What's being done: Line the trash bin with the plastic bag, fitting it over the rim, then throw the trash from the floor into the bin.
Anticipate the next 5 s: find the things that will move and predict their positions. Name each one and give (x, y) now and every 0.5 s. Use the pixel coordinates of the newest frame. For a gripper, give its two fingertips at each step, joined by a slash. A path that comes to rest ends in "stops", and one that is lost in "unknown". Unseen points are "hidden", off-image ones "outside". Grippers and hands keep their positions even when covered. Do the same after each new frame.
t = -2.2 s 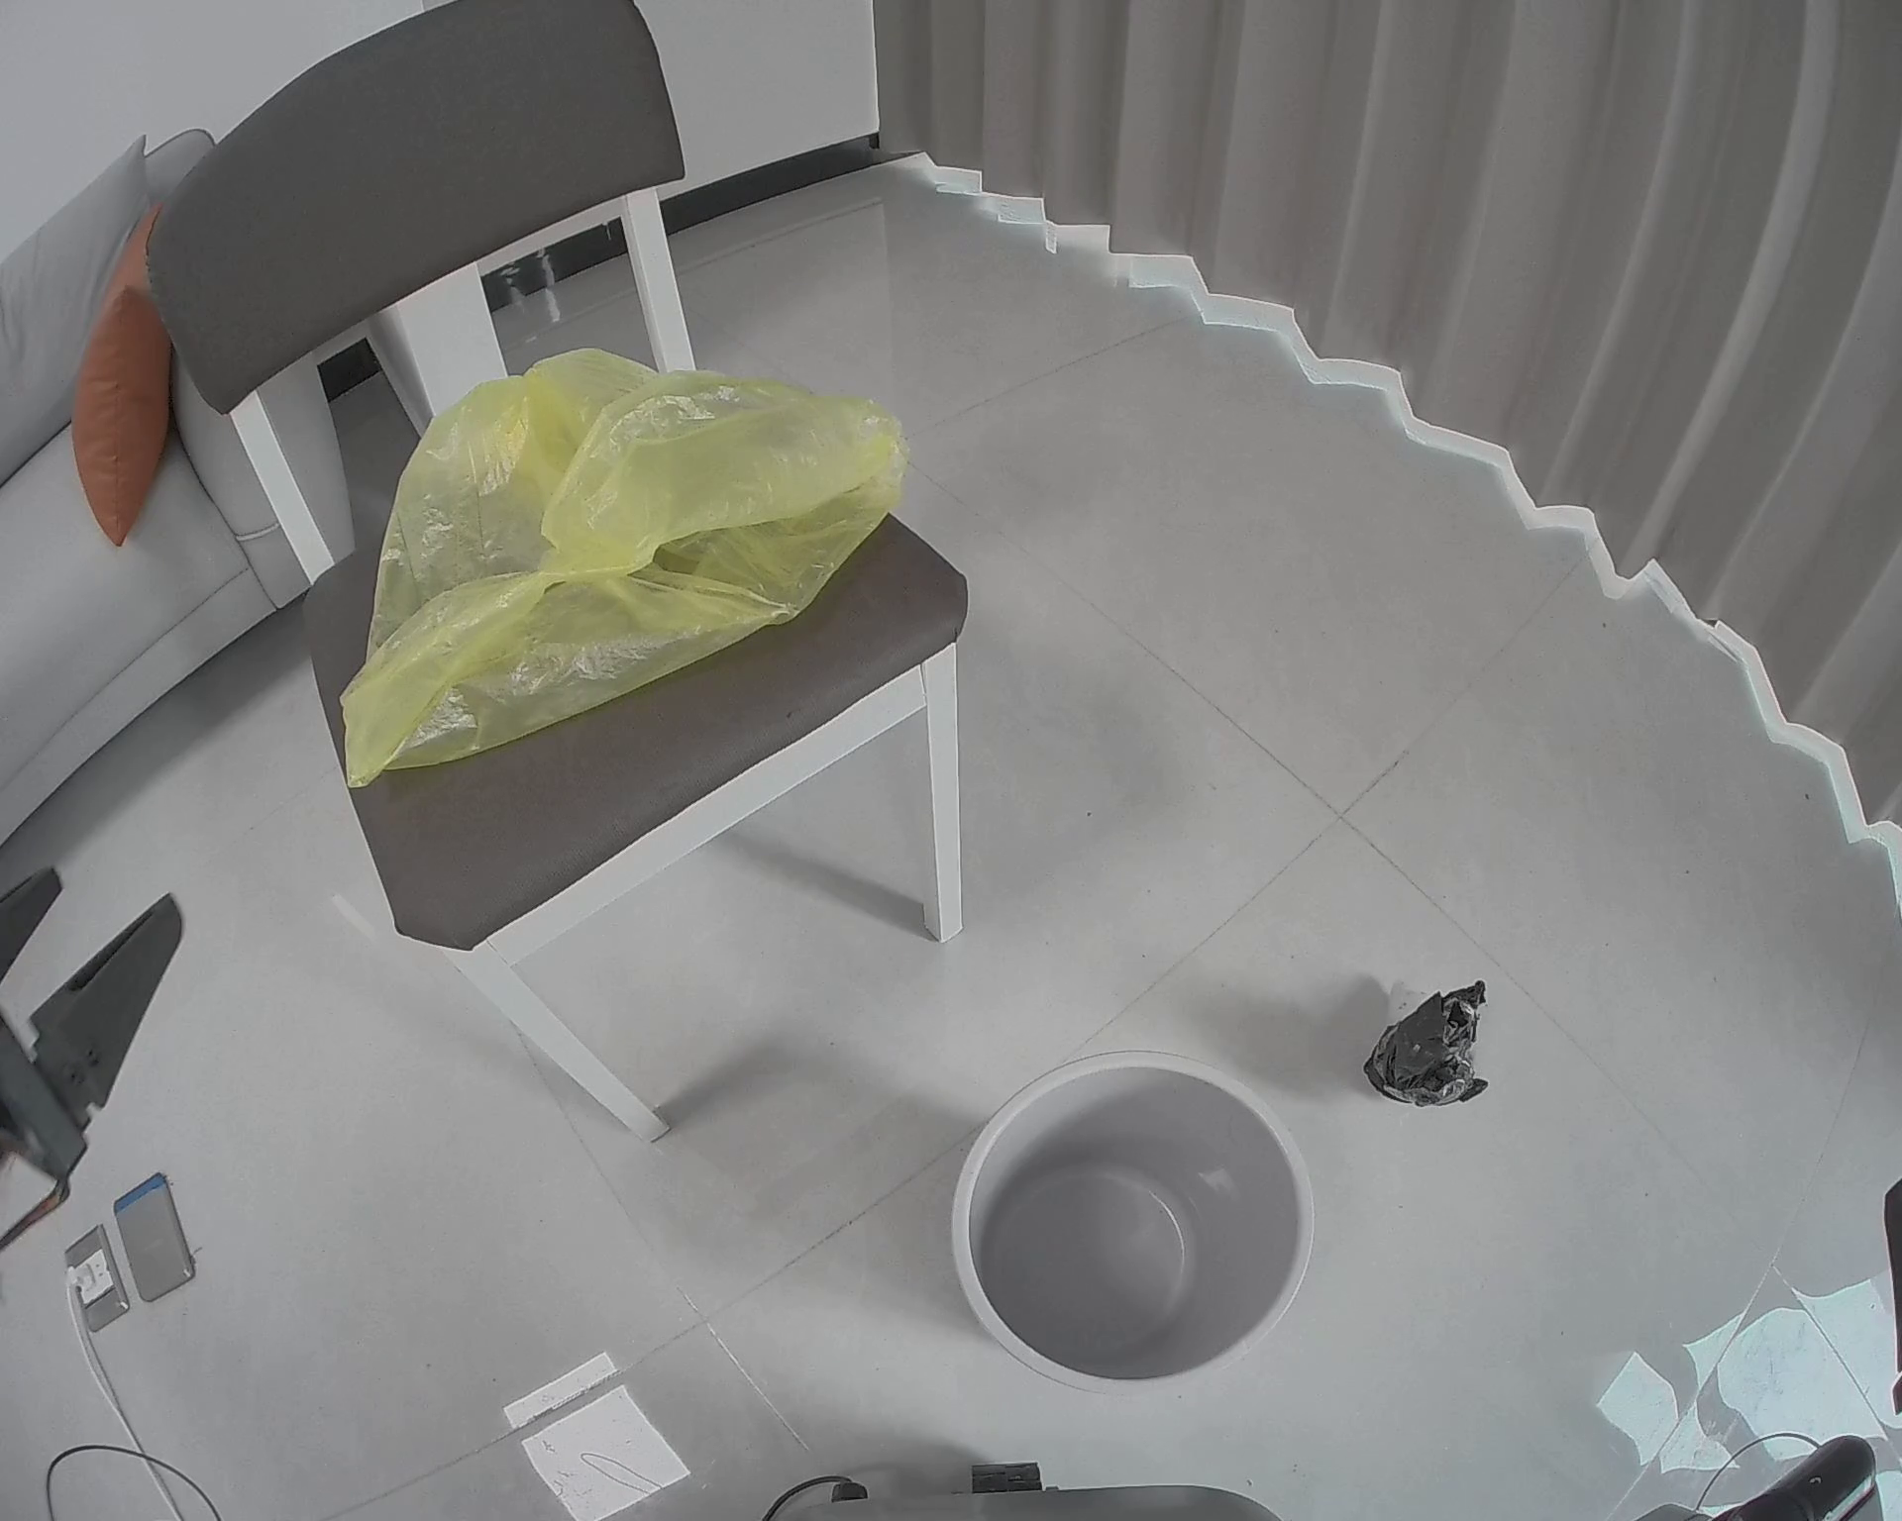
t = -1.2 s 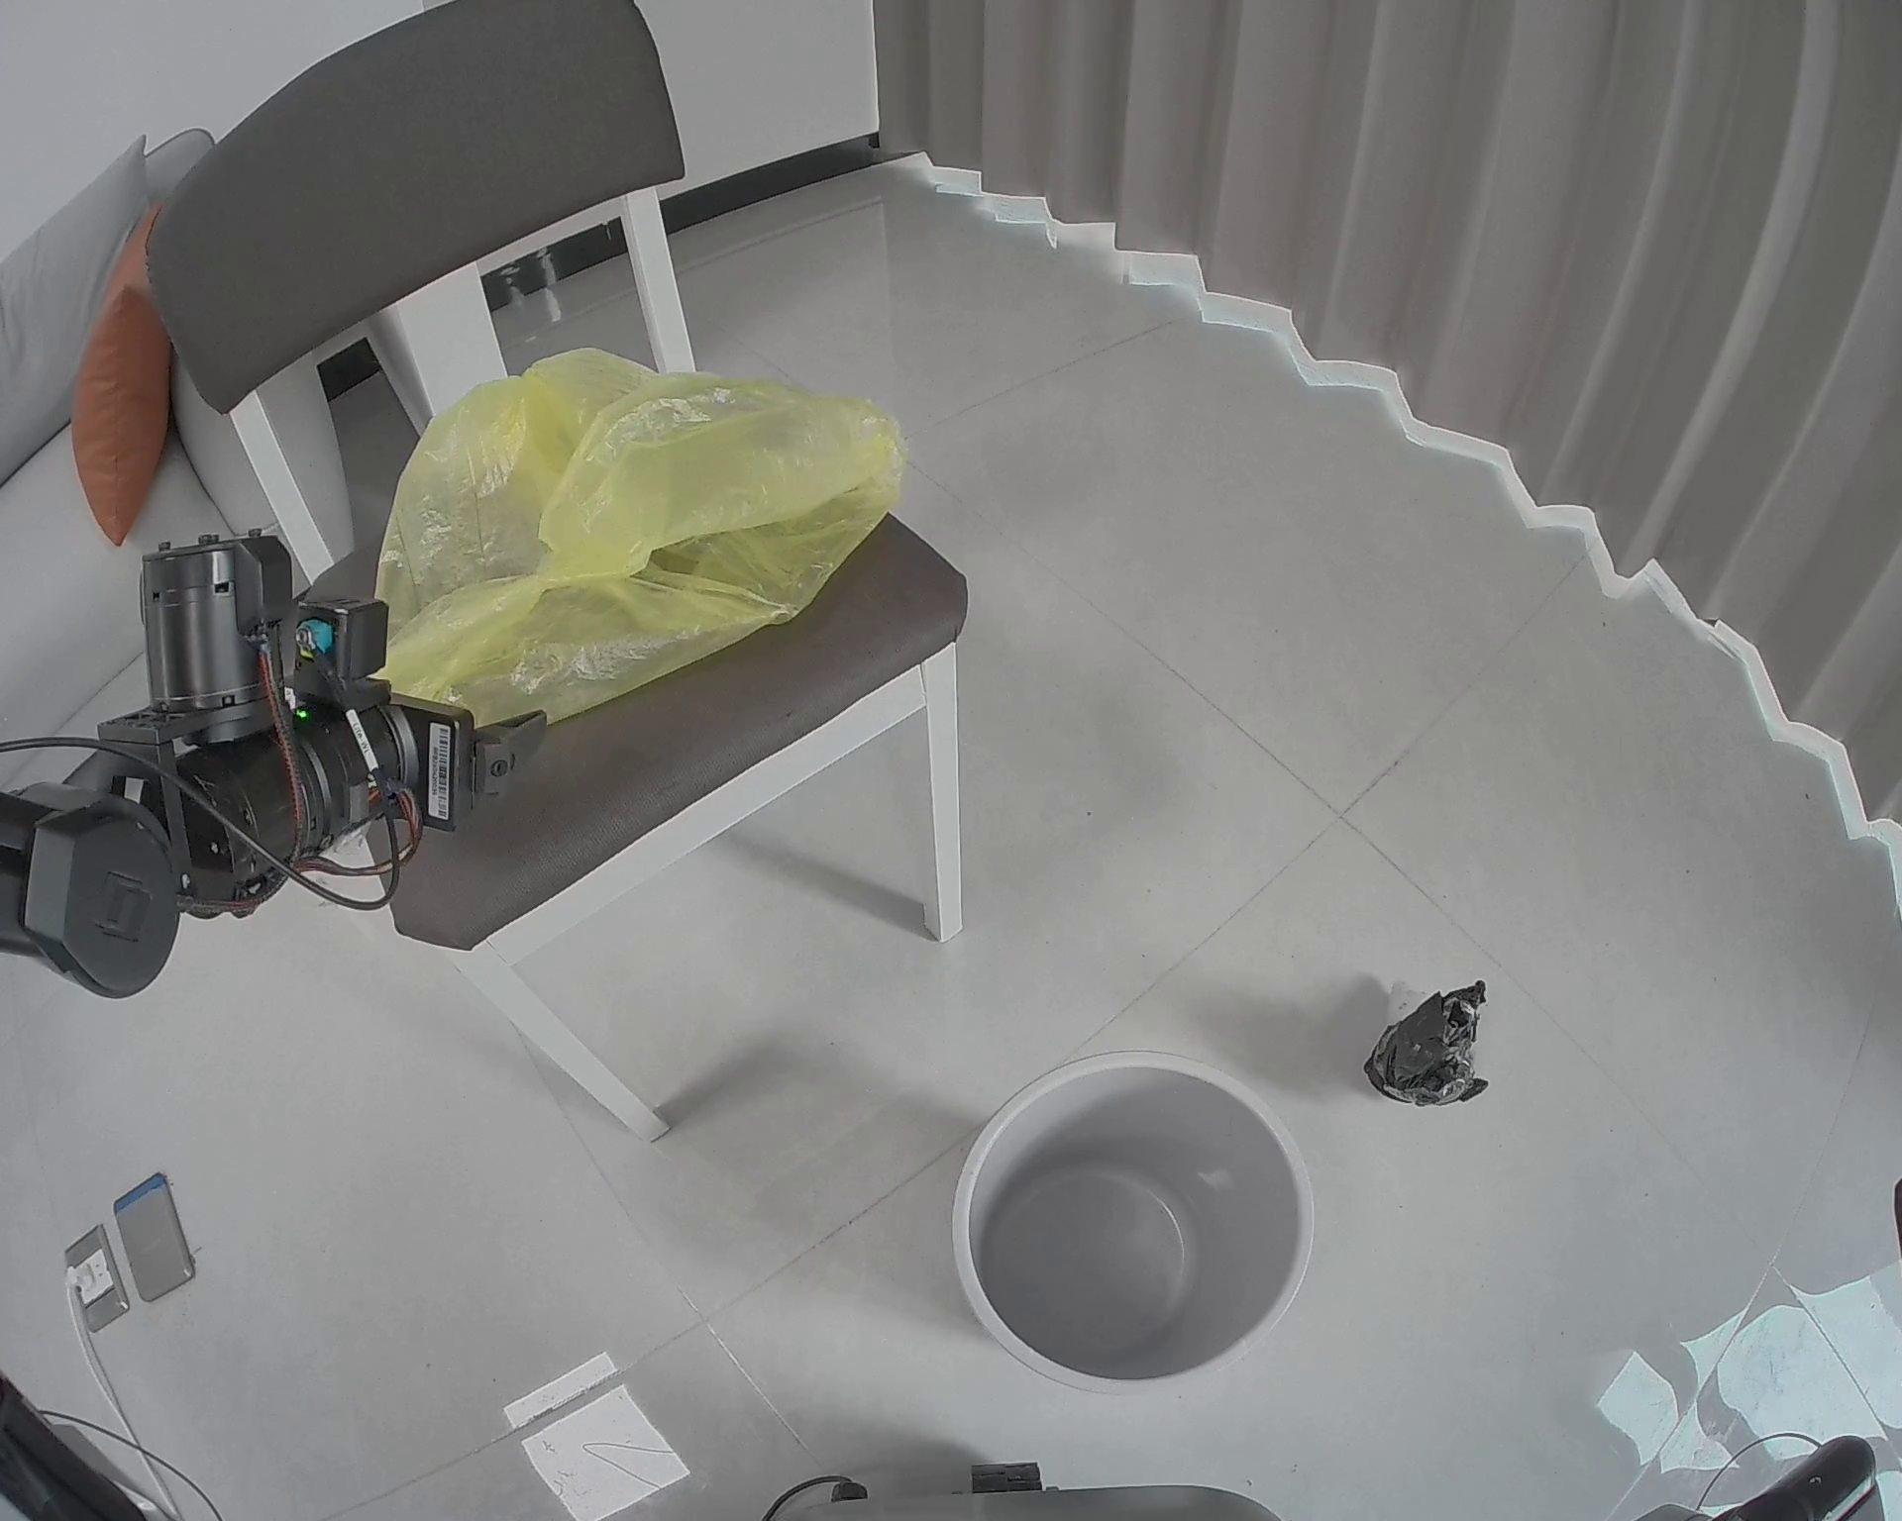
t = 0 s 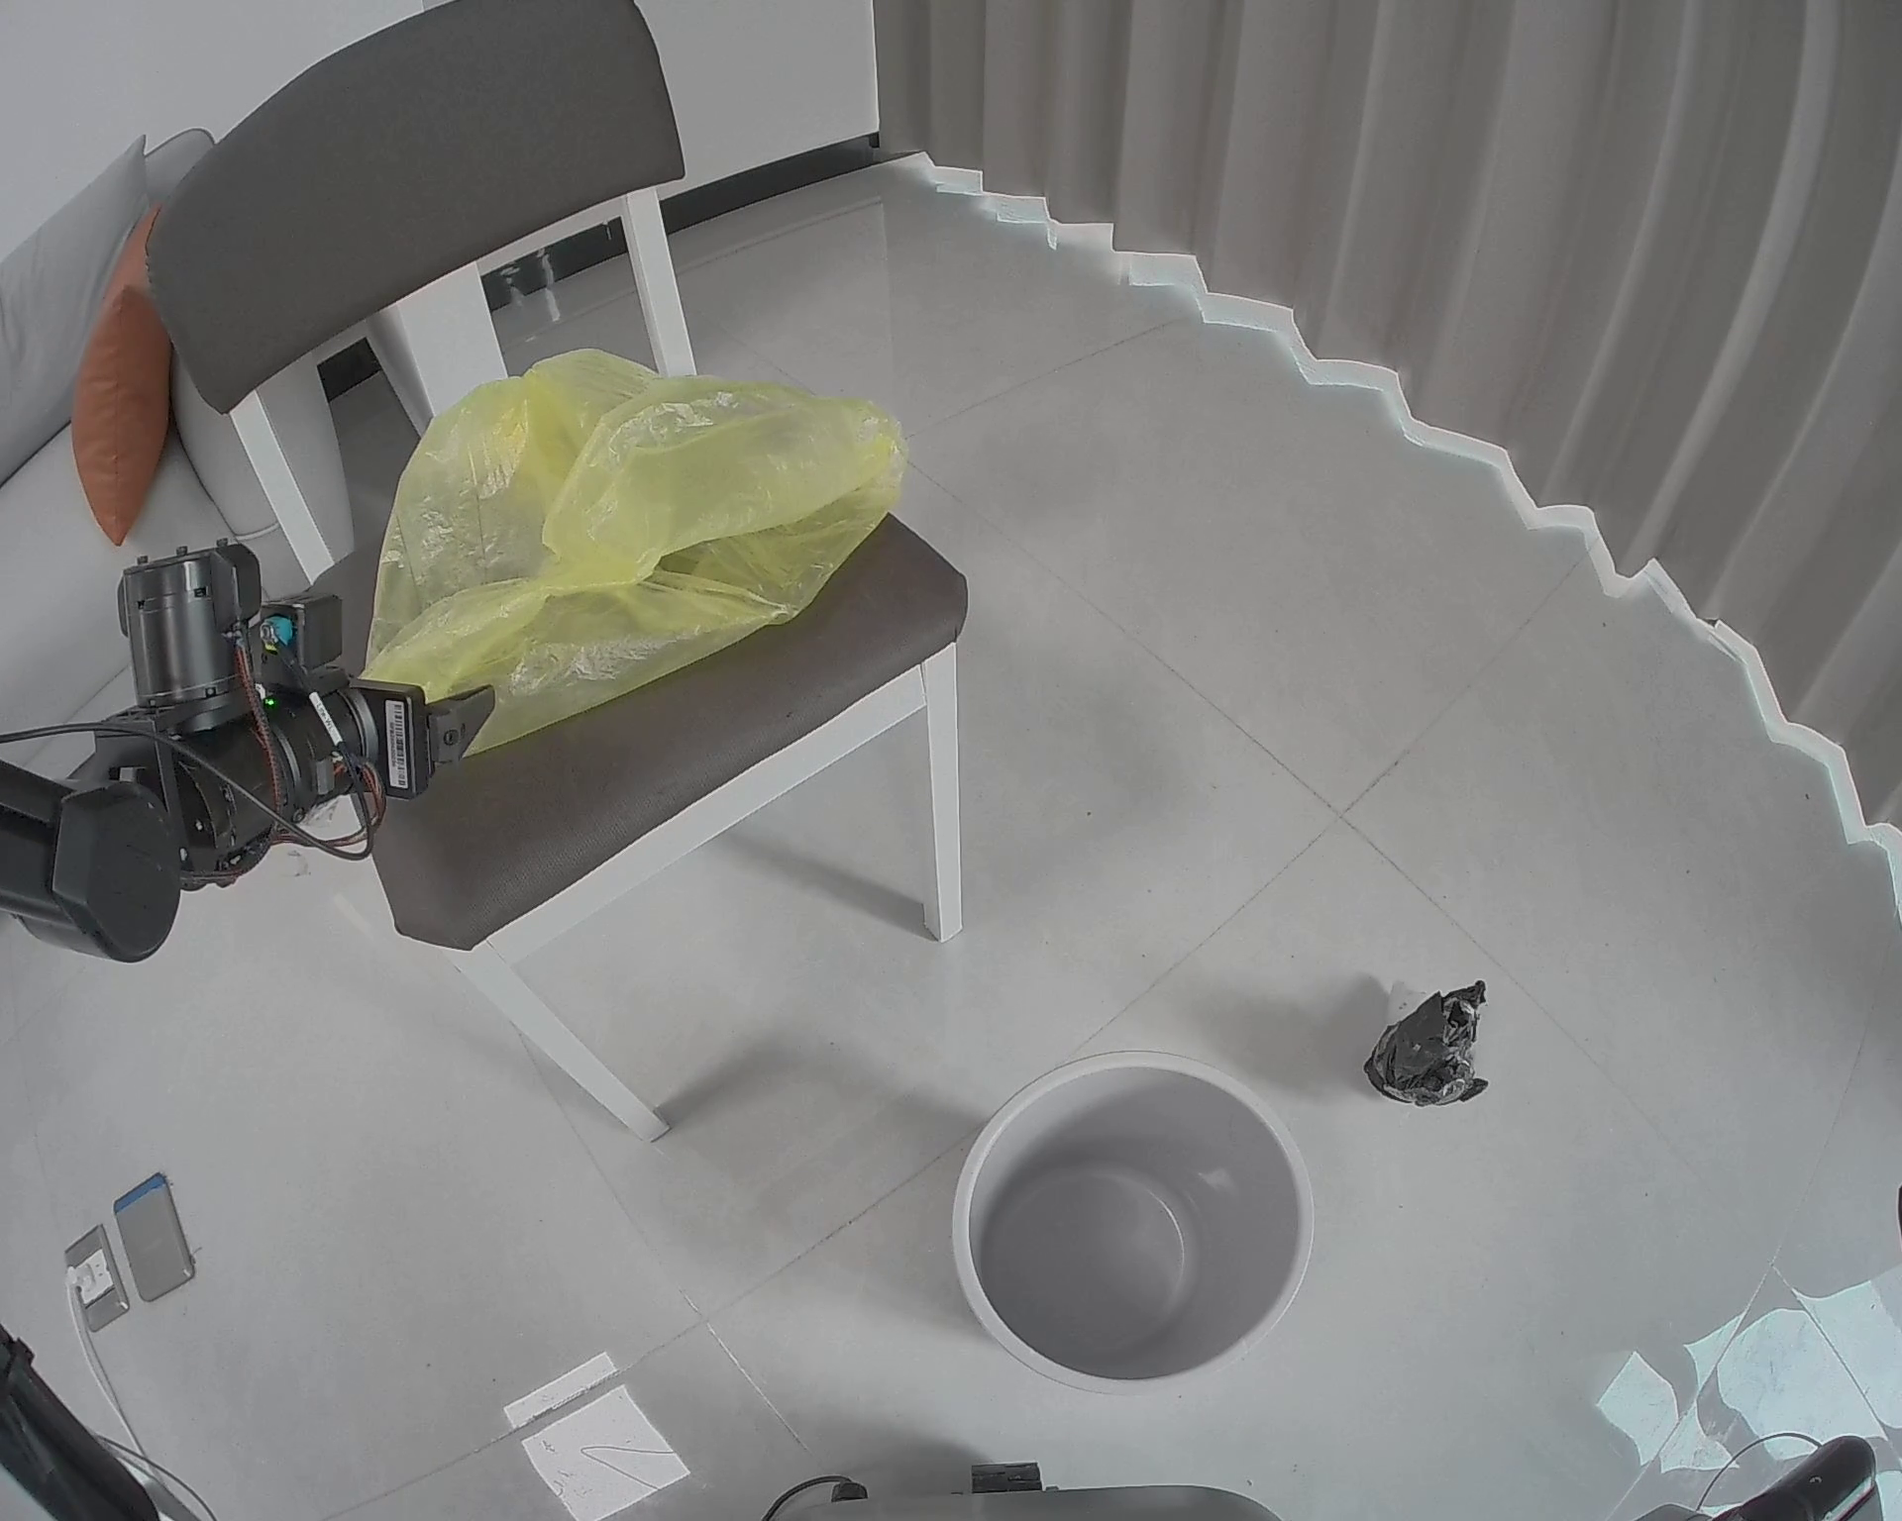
yellow plastic bag: (609, 553) (609, 541) (639, 514) (753, 557) (868, 601) (958, 693) (1024, 787) (1073, 847) (1066, 778) (1076, 716) (1028, 665)
robot's left gripper: (353, 688)/(487, 707) (391, 675)/(429, 679) (458, 627)/(465, 628) (581, 550)/(589, 557) (675, 589)/(684, 604) (744, 603)/(752, 622) (777, 789)/(784, 812) (781, 716)/(788, 742) (735, 492)/(744, 516) (718, 373)/(727, 393) (691, 317)/(699, 336)
robot's right gripper: outside outside outside outside (1743, 620)/(1813, 613) (1640, 643)/(1724, 627) (1593, 582)/(1685, 577) (1504, 703)/(1604, 674) (1567, 864)/(1654, 786) (1578, 952)/(1650, 828) (1547, 961)/(1625, 839)

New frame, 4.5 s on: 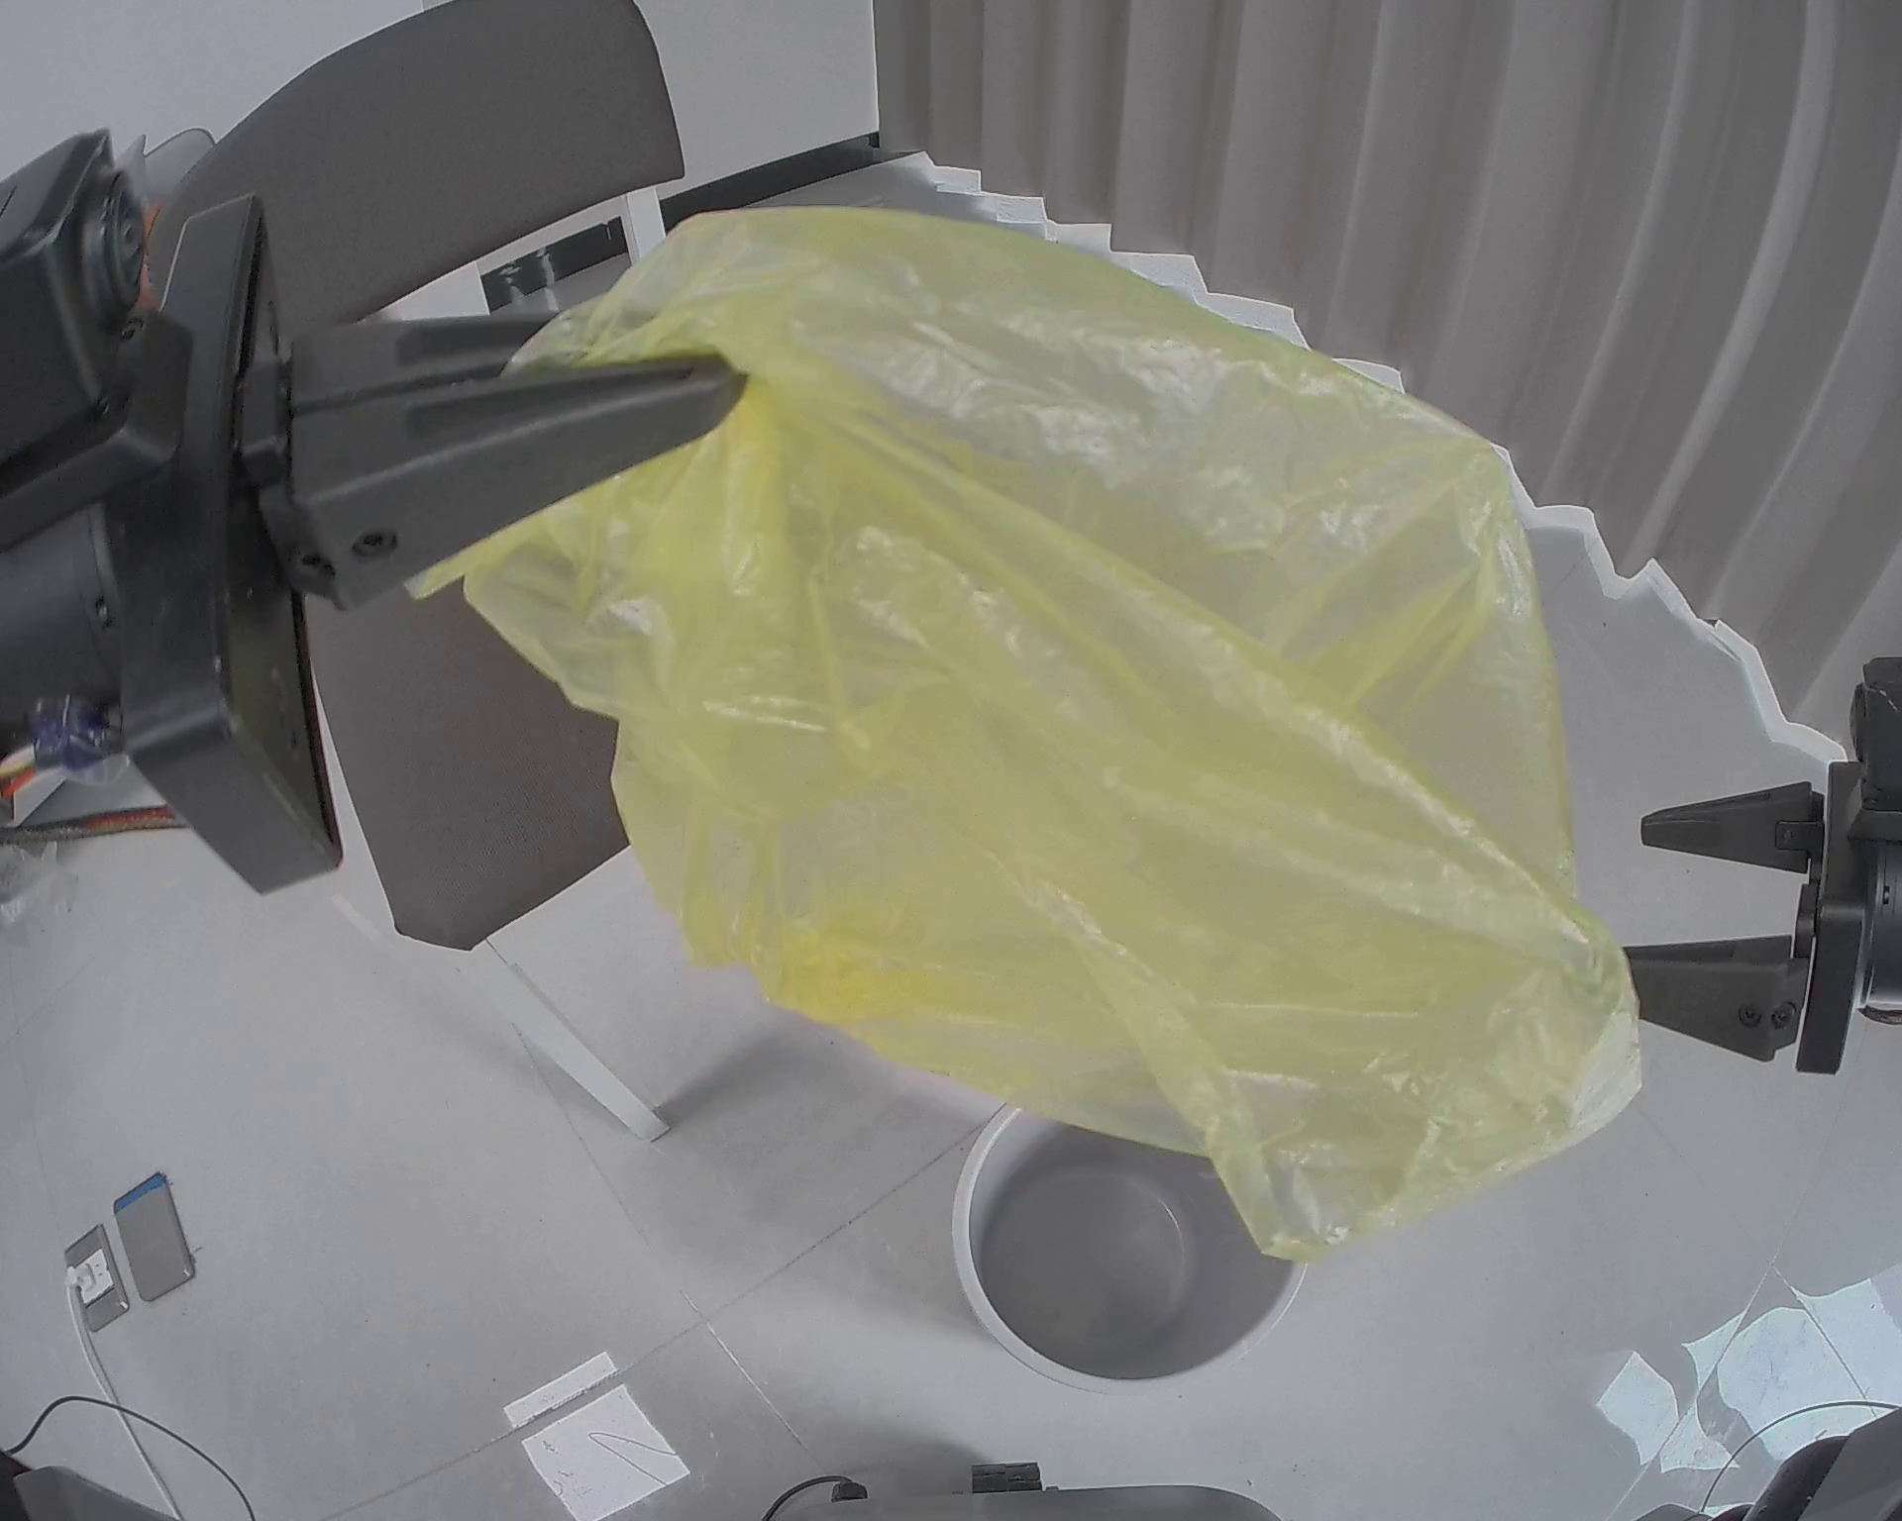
yellow plastic bag: (1076, 716) (1028, 665) (975, 668) (972, 661) (979, 662) (962, 691) (946, 702) (932, 706) (918, 710) (934, 683) (971, 710)
robot's left gripper: (718, 373)/(727, 393) (691, 317)/(699, 336) (669, 273)/(677, 291) (630, 233)/(637, 247) (638, 202)/(646, 215) (644, 213)/(651, 226) (635, 227)/(642, 240) (632, 211)/(640, 224) (617, 145)/(625, 156) (625, 143)/(632, 154) (640, 184)/(647, 195)
robot's right gripper: (1578, 952)/(1650, 828) (1547, 961)/(1625, 839) (1417, 924)/(1517, 818) (1398, 1068)/(1493, 920) (1350, 1047)/(1449, 891) (1292, 1059)/(1397, 885) (1286, 1000)/(1392, 805) (1225, 1176)/(1334, 952) (1199, 1284)/(1309, 1058) (1156, 1230)/(1276, 1016) (1220, 1113)/(1226, 1103)

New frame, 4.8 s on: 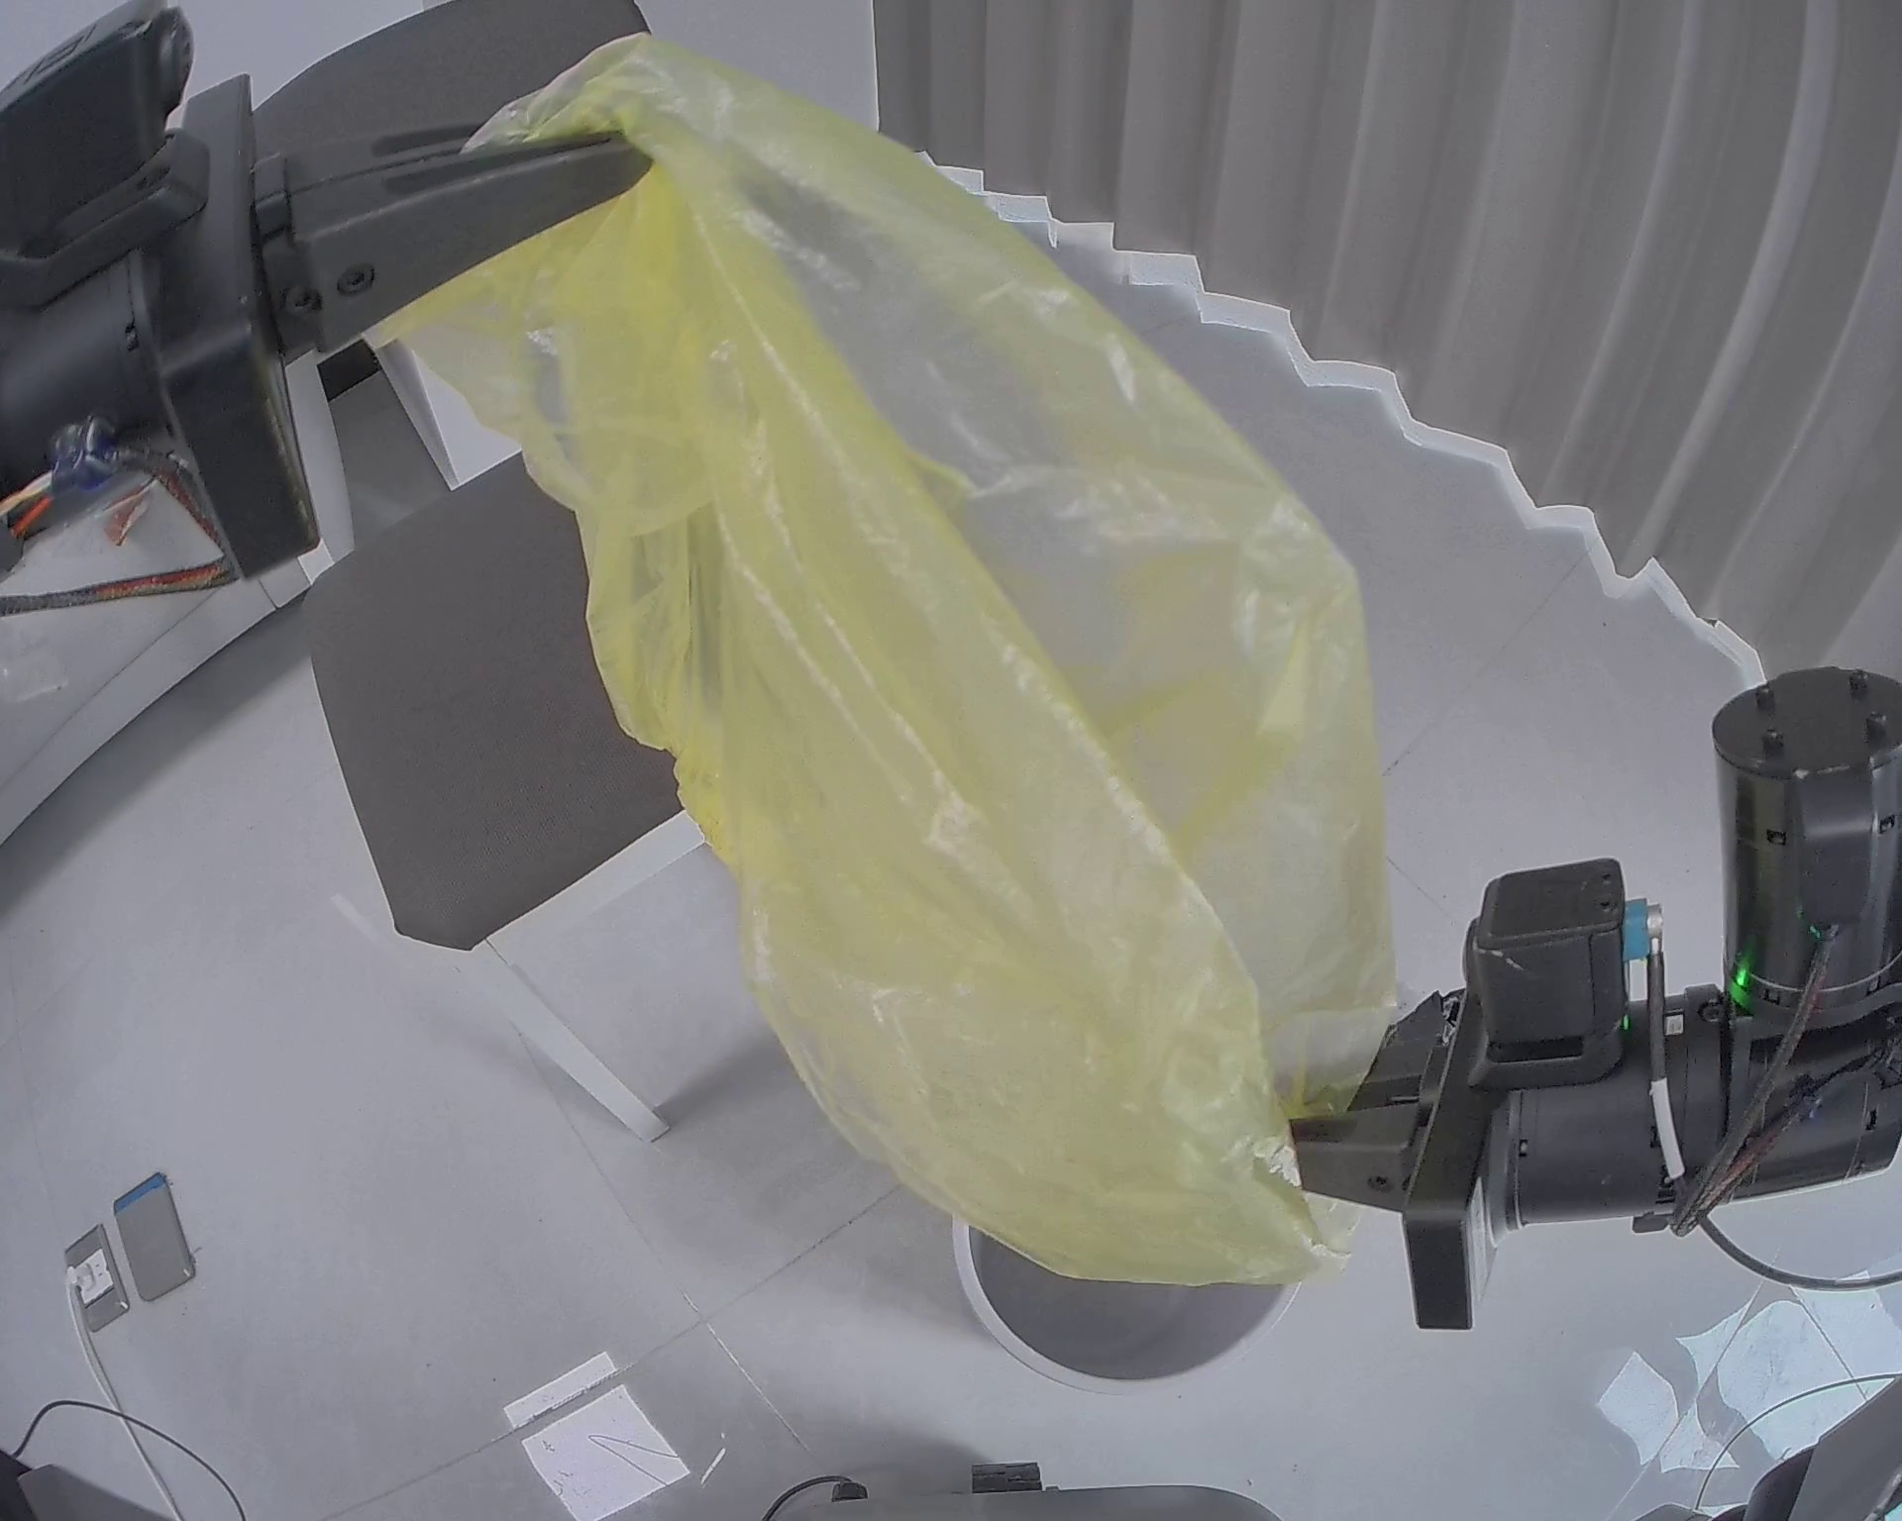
yellow plastic bag: (945, 668) (1010, 772) (1100, 1081) (1218, 1188) (1266, 1192) (1262, 1174) (1232, 1197) (1204, 1226) stops
robot's left gripper: (634, 155)/(642, 166) (676, 413)/(684, 424) (710, 1023)/(719, 1033) (902, 1183)/(911, 1191) (1018, 1221)/(1028, 1228) (1045, 1208)/(1054, 1213) (1022, 1230)/(1030, 1234) (1007, 1302)/(1014, 1307) (978, 1369)/(985, 1373) (991, 1370)/(999, 1374) (981, 1261)/(988, 1264)
robot's right gripper: (1205, 1134)/(1220, 1108) (1287, 1060)/(1292, 1051) (1454, 1067)/(1459, 1061) (1481, 1139)/(1487, 1134) (1479, 1140)/(1484, 1135) (1433, 1115)/(1438, 1111) (1342, 1113)/(1347, 1110) (1346, 1184)/(1351, 1181) (1360, 1198)/(1365, 1195) (1384, 1194)/(1389, 1191) (1350, 1125)/(1355, 1122)

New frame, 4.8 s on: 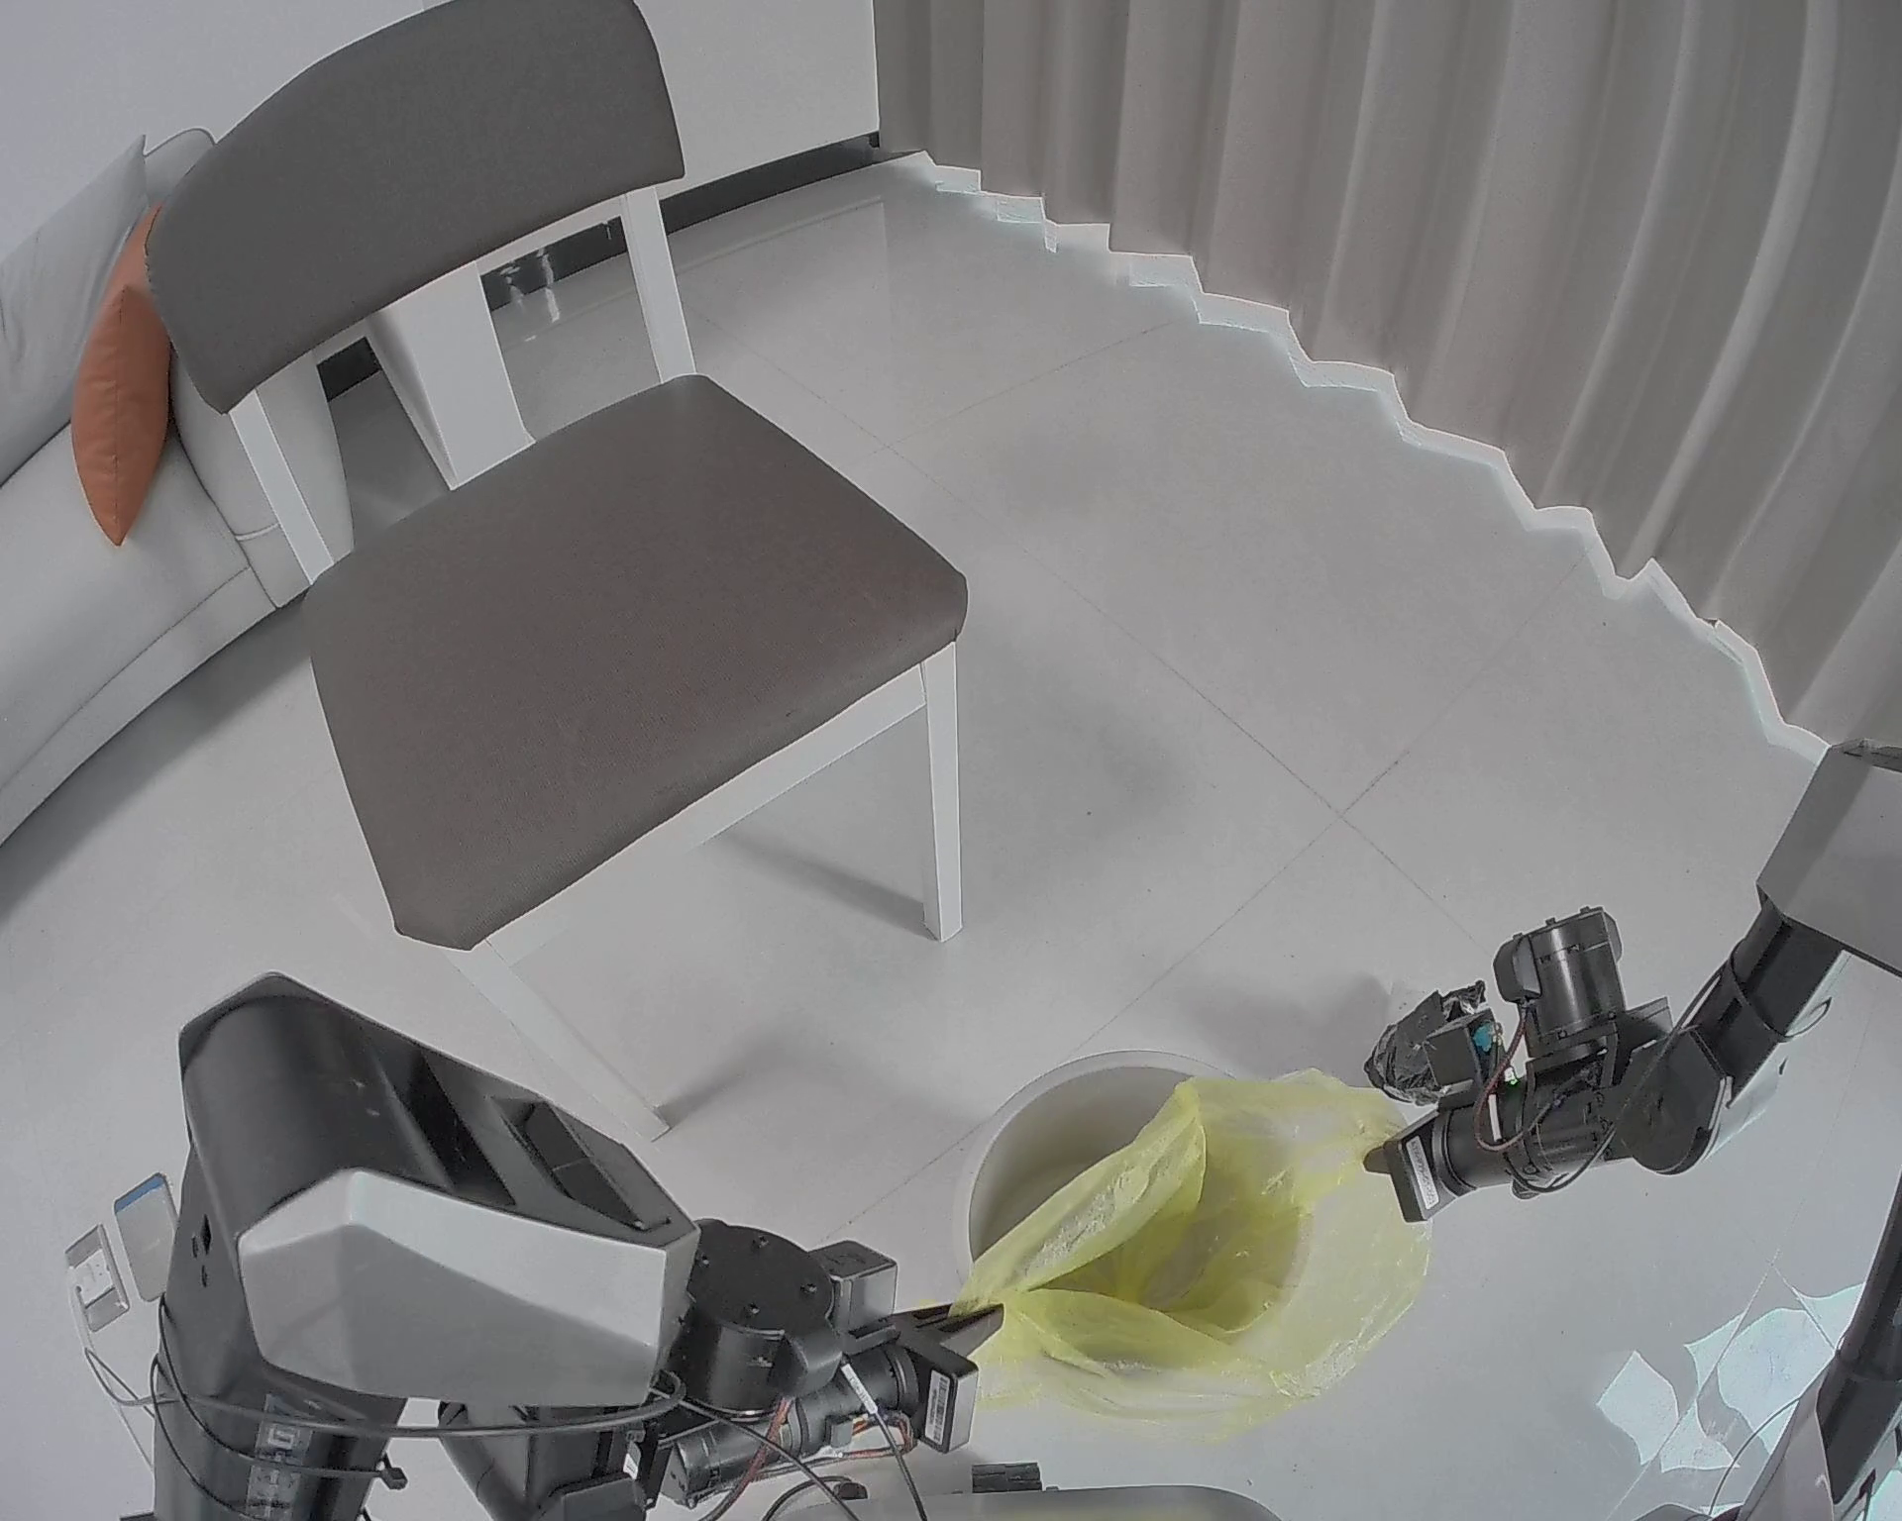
yellow plastic bag: (1213, 1254) (1189, 1212) (1165, 1170) (1153, 1141) (1157, 1140) (1151, 1143) (1140, 1146) (1117, 1150) stops
robot's left gripper: (992, 1318)/(999, 1322) (950, 1198)/(957, 1201) (946, 1171)/(952, 1174) (919, 1127)/(926, 1128) (915, 1133)/(922, 1135) (915, 1136)/(922, 1137) (900, 1148)/(907, 1150) (859, 1142)/(946, 1162) (763, 1173)/(902, 1205) (716, 1135)/(861, 1190) (715, 1116)/(861, 1171)
robot's right gripper: (1368, 1158)/(1373, 1156) (1347, 1103)/(1352, 1101) (1341, 1078)/(1345, 1076) (1329, 1051)/(1334, 1049) (1319, 1065)/(1414, 1023) (1366, 1064)/(1458, 1019) (1363, 1058)/(1454, 1013) (1372, 1083)/(1465, 1031) (1281, 1159)/(1373, 1078) (1201, 1235)/(1277, 1112) (1138, 1295)/(1205, 1162)

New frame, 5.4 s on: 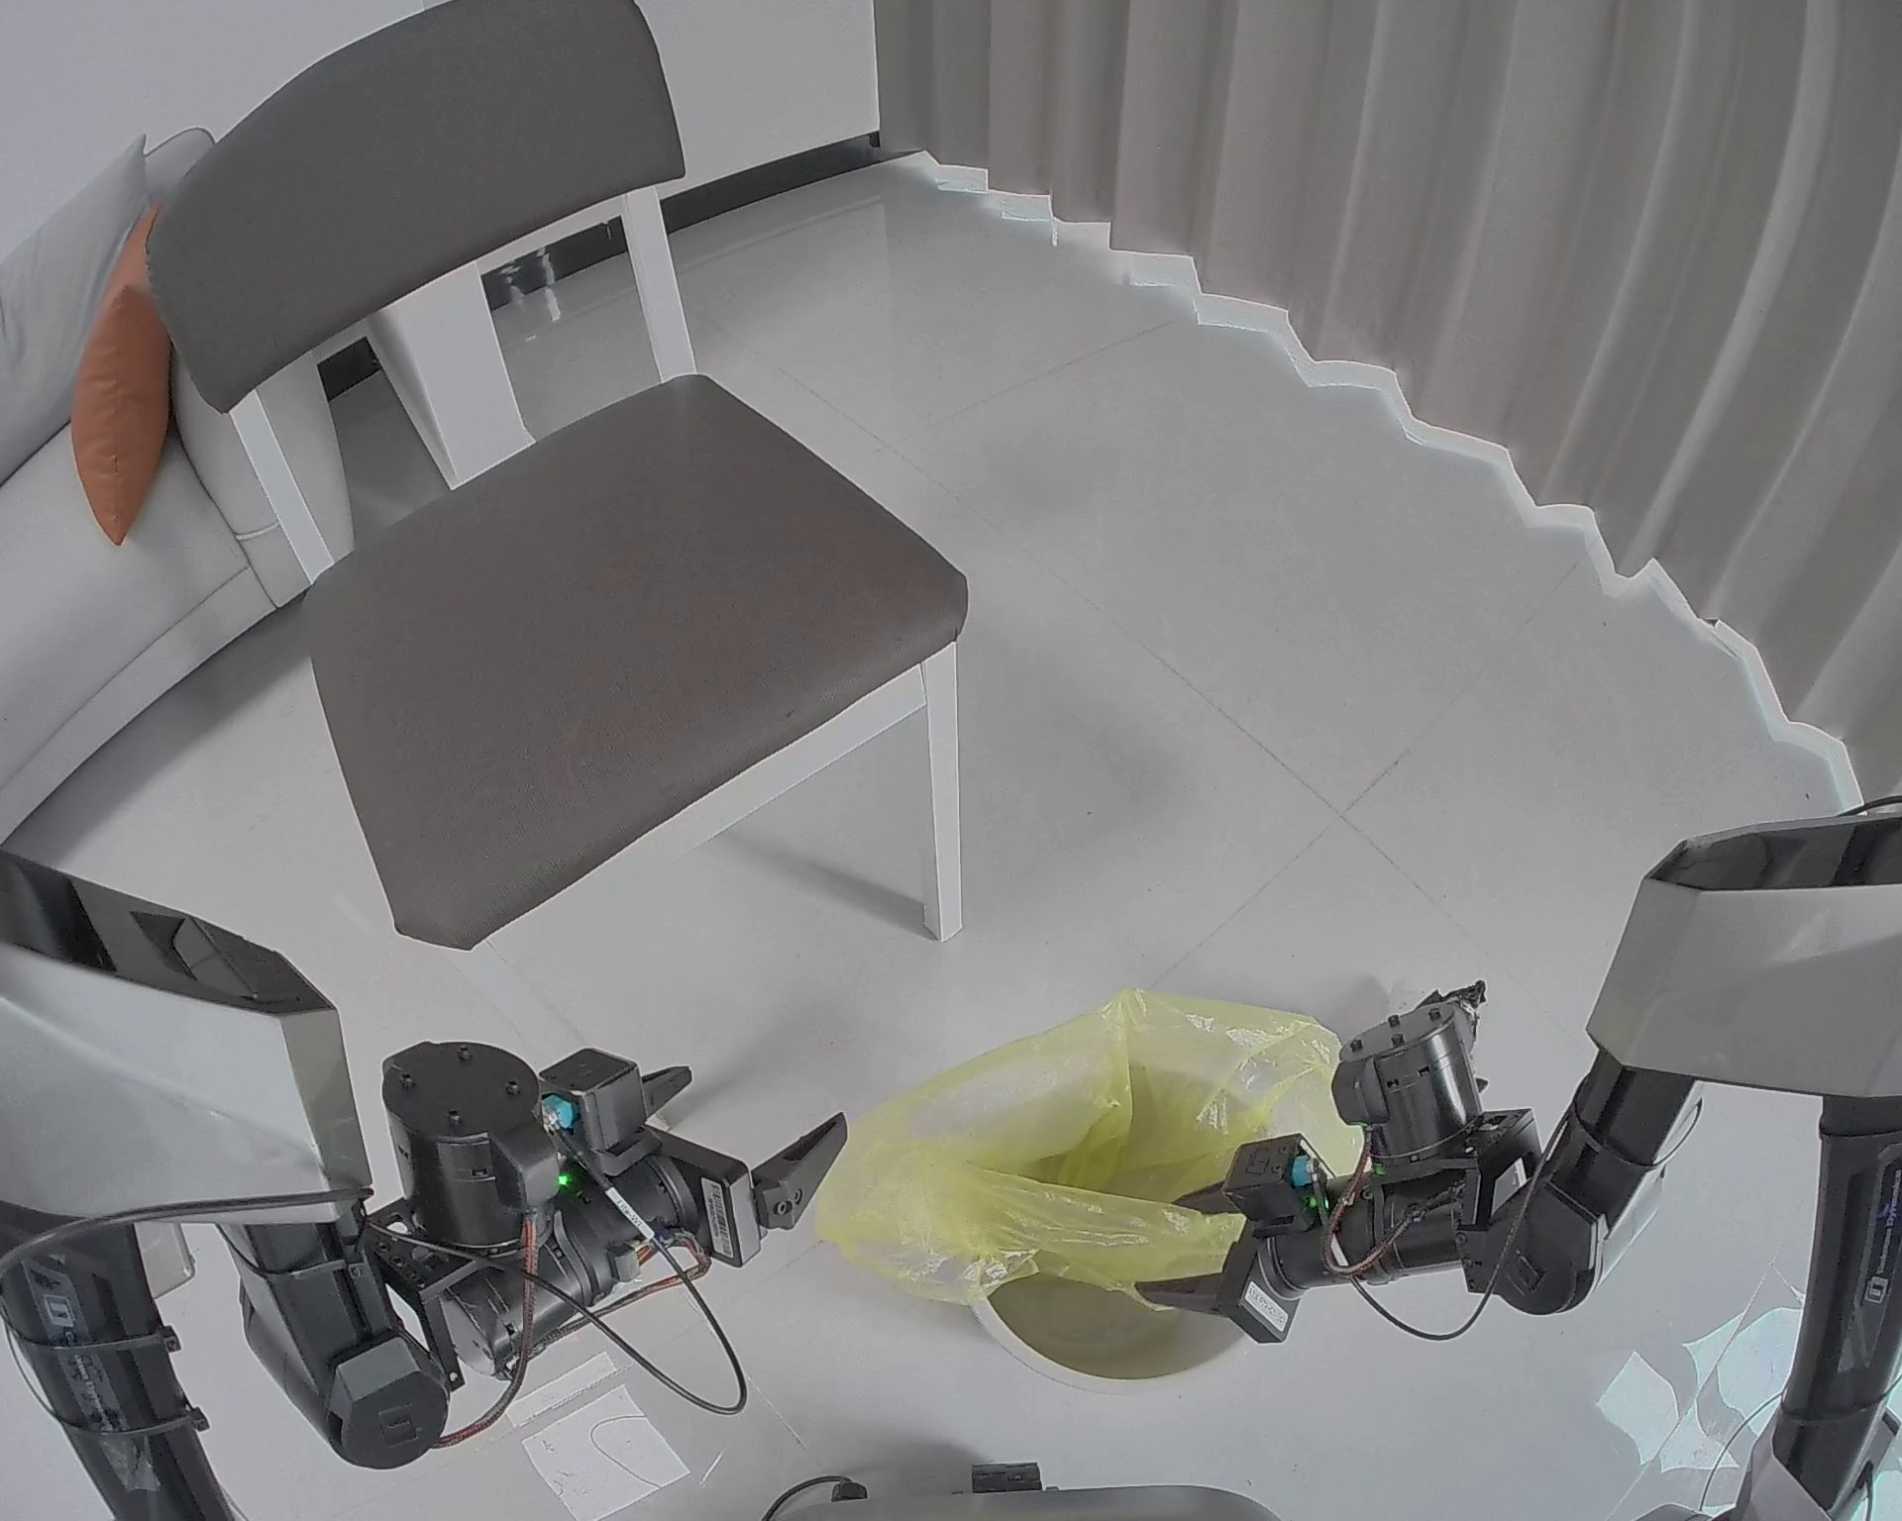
yellow plastic bag: (1112, 1153) (1100, 1156) (1101, 1197) (1107, 1209) stops
robot's left gripper: (693, 1083)/(841, 1134) (680, 1074)/(827, 1123) (676, 1078)/(823, 1126) (673, 1081)/(821, 1130) (675, 1078)/(824, 1127) (730, 1076)/(880, 1131) (825, 1101)/(970, 1165) (846, 1140)/(973, 1225) (866, 1176)/(984, 1277) (853, 1189)/(965, 1291) (853, 1170)/(963, 1274)
robot's right gripper: (1141, 1286)/(1176, 1210) (1123, 1296)/(1125, 1290) (1139, 1367)/(1142, 1360) (1136, 1404)/(1138, 1397) (1137, 1423)/(1142, 1406) (1117, 1499)/(1159, 1358) (1171, 1483)/(1226, 1334) (1302, 1313)/(1388, 1186) (1321, 1231)/(1412, 1134) (1276, 1310)/(1355, 1219) (1287, 1250)/(1365, 1154)

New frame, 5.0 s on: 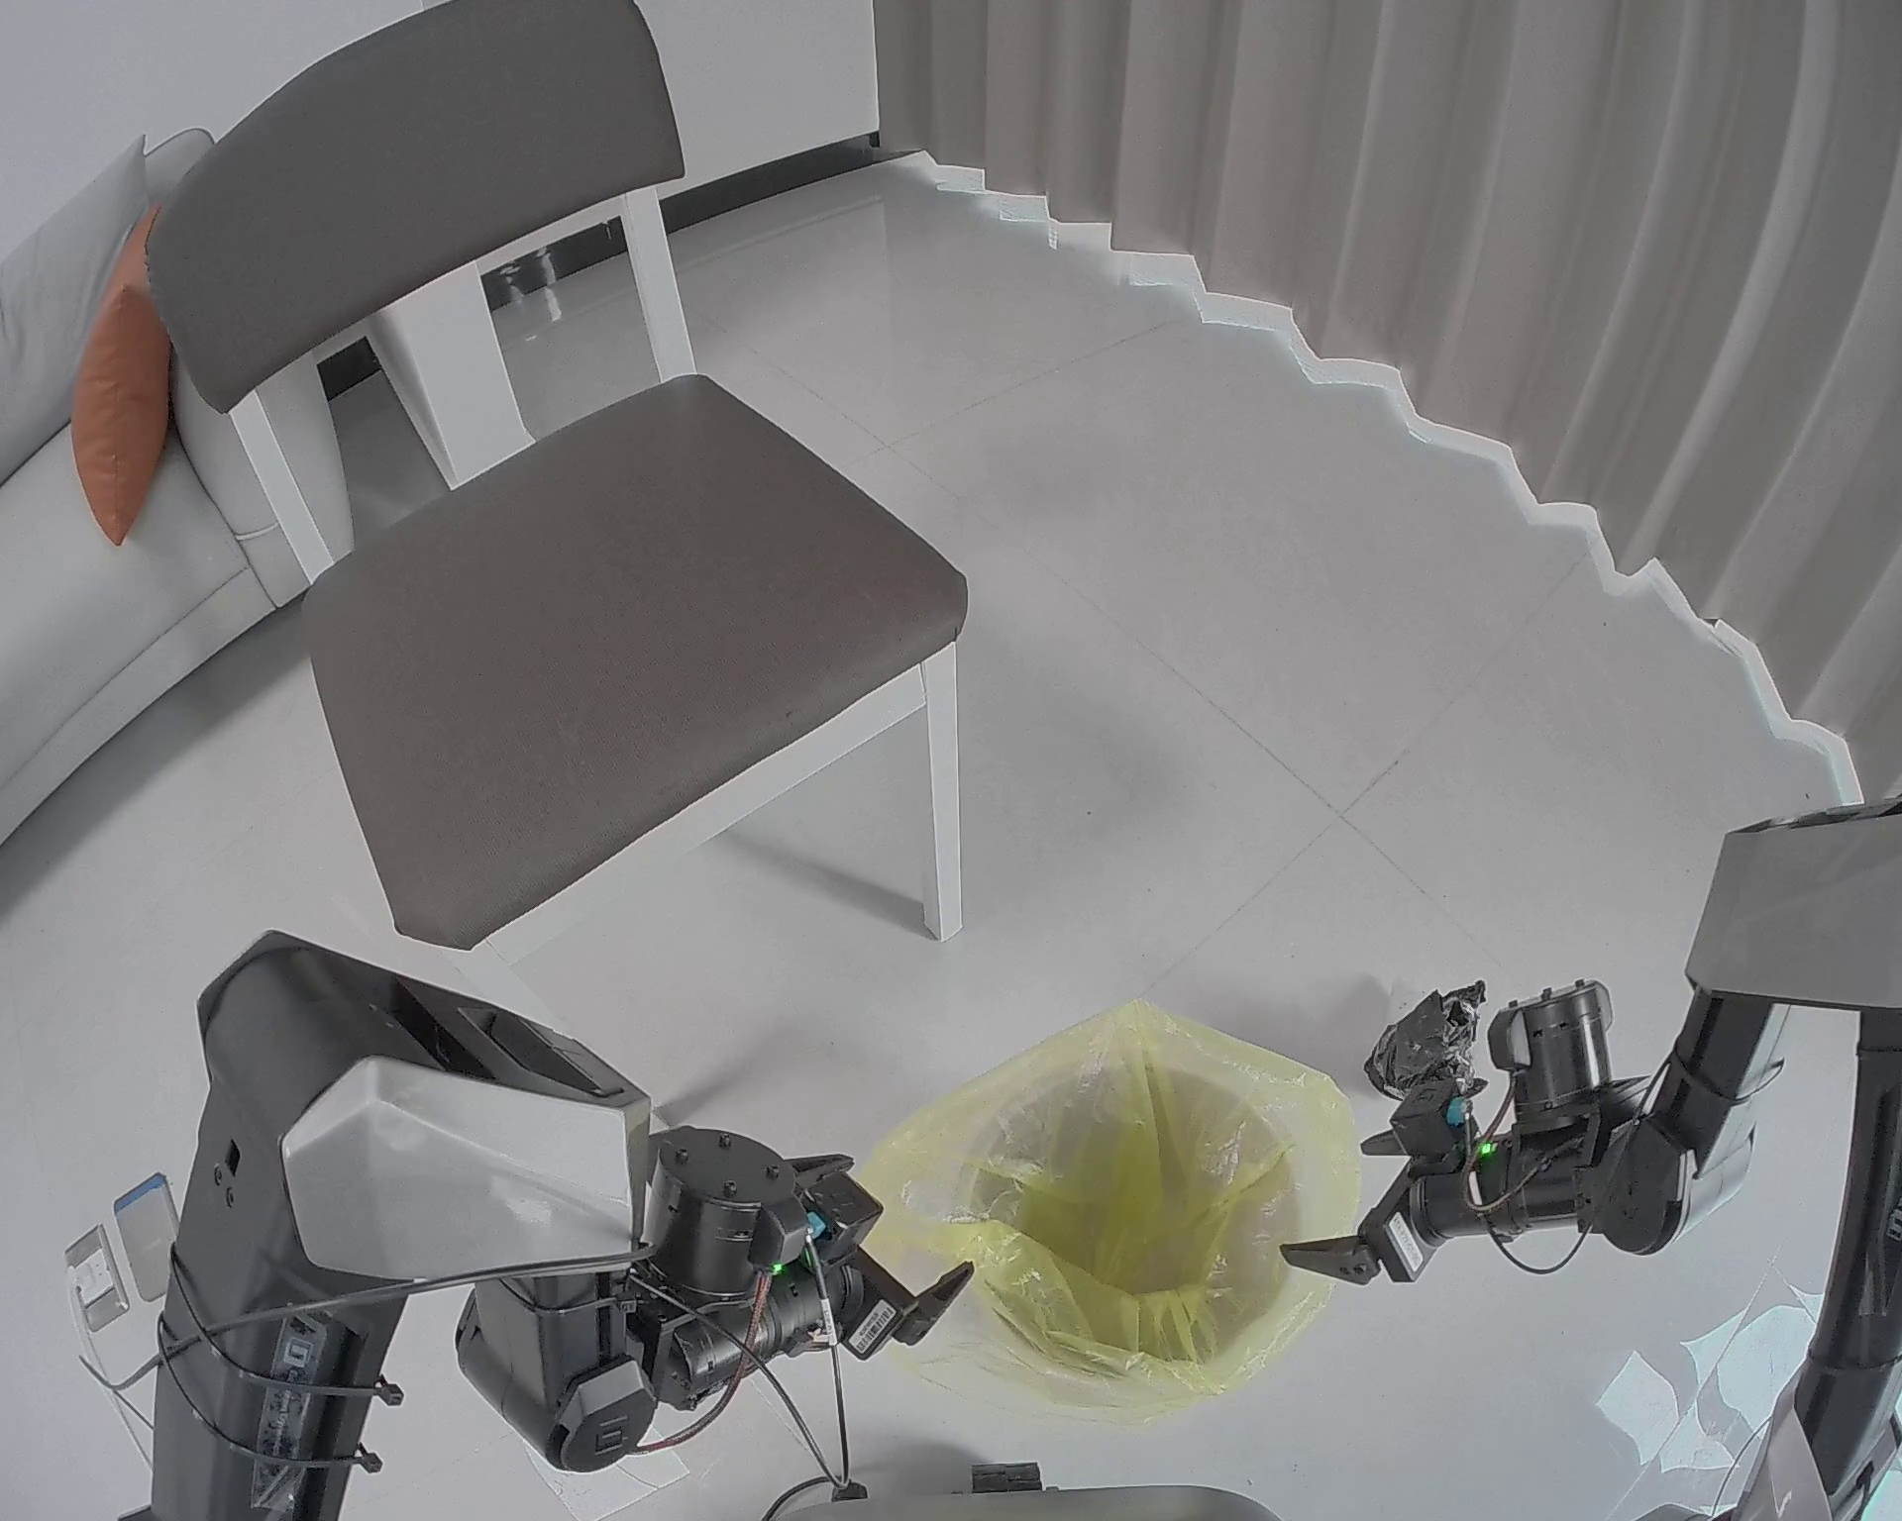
robot's left gripper: (853, 1170)/(963, 1274) (807, 1137)/(930, 1243) (784, 1088)/(905, 1176) (779, 1083)/(898, 1165) (781, 1117)/(895, 1199) (809, 1127)/(917, 1212) (792, 1130)/(900, 1219) (702, 1095)/(818, 1179) (806, 1134)/(928, 1234) (967, 1177)/(1082, 1293) (971, 1232)/(1056, 1361)
robot's right gripper: (1287, 1250)/(1365, 1154) (1346, 1161)/(1430, 1063) (1323, 1084)/(1407, 998) (1299, 1114)/(1378, 1037) (1282, 1113)/(1359, 1040) (1278, 1146)/(1350, 1073) (1294, 1157)/(1363, 1082) (1367, 1082)/(1442, 1007) (1423, 1058)/(1500, 975) (1461, 1064)/(1540, 977) (1469, 1071)/(1546, 984)

